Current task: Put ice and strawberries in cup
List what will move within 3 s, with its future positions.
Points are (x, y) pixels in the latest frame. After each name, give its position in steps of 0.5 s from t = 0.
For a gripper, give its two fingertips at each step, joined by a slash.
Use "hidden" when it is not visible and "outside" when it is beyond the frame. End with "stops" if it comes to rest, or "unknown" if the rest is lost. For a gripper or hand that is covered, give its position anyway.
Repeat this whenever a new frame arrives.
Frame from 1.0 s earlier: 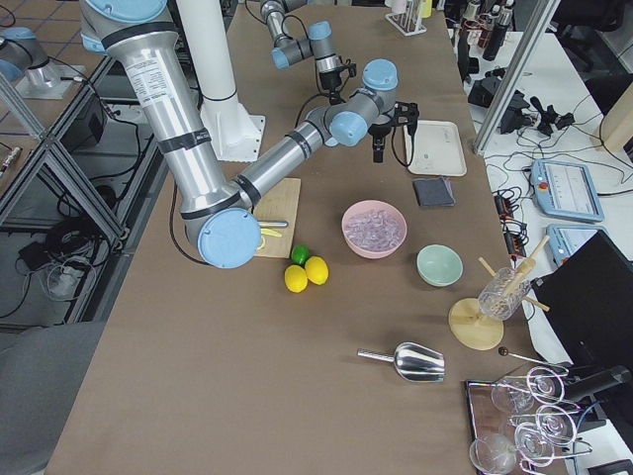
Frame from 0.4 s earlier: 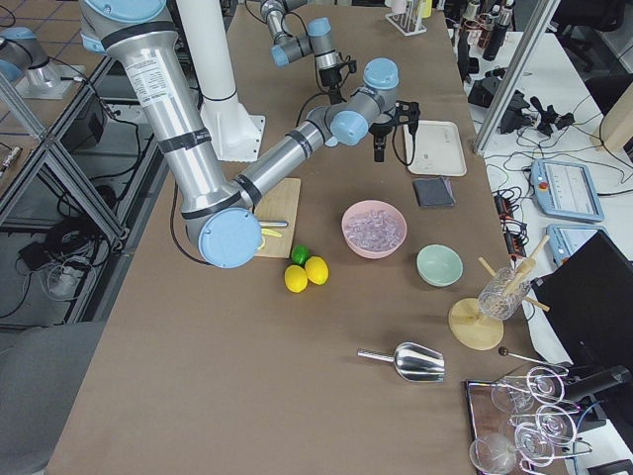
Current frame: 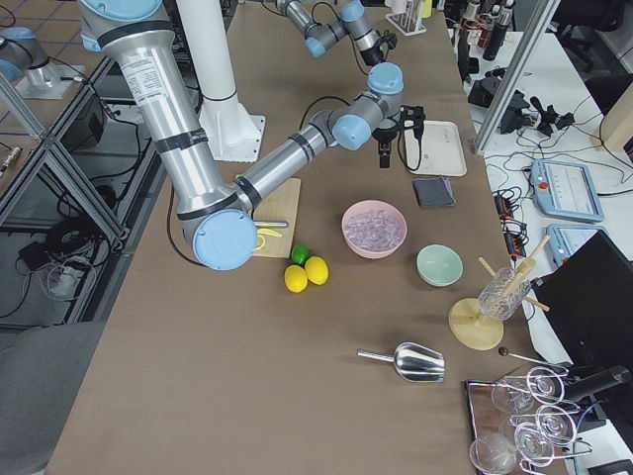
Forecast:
robot's left gripper: (388, 83)/(386, 92) (414, 46)/(412, 58) outside/(399, 5) outside outside outside outside
robot's right gripper: (385, 142)/(385, 166) (402, 186)/(407, 213) (402, 259)/(409, 293) (376, 301)/(380, 338) (369, 313)/(370, 350) (368, 298)/(368, 334) (360, 284)/(358, 320)

